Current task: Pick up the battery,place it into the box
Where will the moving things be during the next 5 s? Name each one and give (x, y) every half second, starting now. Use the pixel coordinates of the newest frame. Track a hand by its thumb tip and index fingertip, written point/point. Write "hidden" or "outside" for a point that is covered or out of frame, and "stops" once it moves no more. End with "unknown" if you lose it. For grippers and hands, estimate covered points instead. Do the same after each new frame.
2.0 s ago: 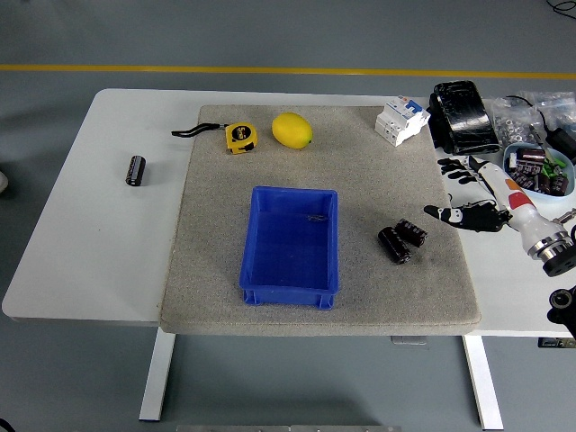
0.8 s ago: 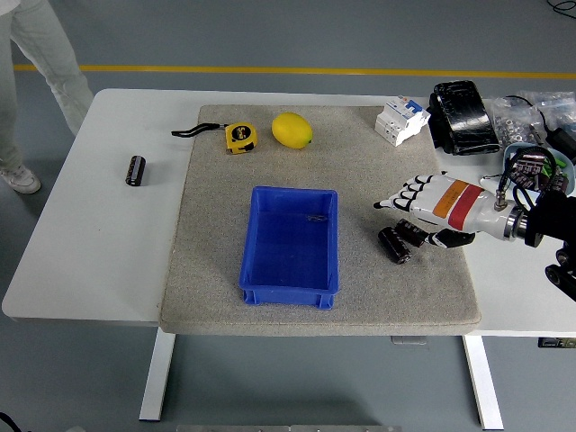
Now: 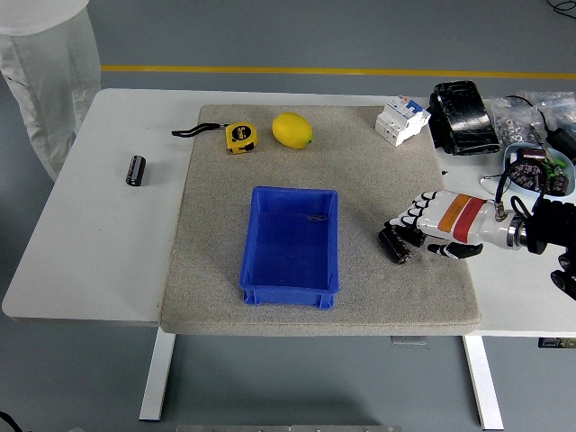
short black cylindrical battery: (410, 234) (415, 235) (415, 235) (413, 237) (417, 233) (404, 208) (345, 198) (281, 239) (306, 252) (302, 269) (298, 284)
right robot hand: (428, 247)/(385, 224) (432, 247)/(389, 223) (432, 244)/(390, 221) (428, 243)/(390, 227) (430, 241)/(397, 225) (417, 218)/(383, 199) (362, 197)/(322, 170) (305, 208)/(258, 171) (352, 217)/(306, 171) (417, 248)/(376, 201) (410, 263)/(368, 215)

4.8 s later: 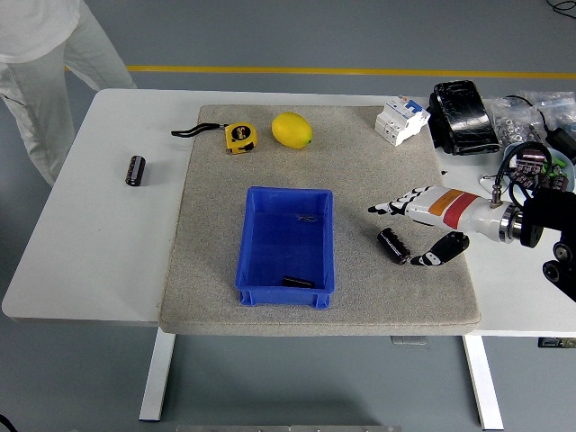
long black cylindrical battery: (394, 246) (394, 246) (396, 246) (397, 238) (373, 206) (330, 219) (310, 248) (300, 254) stops
right robot hand: (411, 261)/(368, 210) (407, 265)/(369, 222) (406, 267)/(374, 231) (407, 257)/(379, 223) (383, 227)/(354, 190) (345, 237)/(305, 202) (355, 234)/(308, 182) (415, 211)/(405, 143) (499, 163)/(513, 116) outside outside

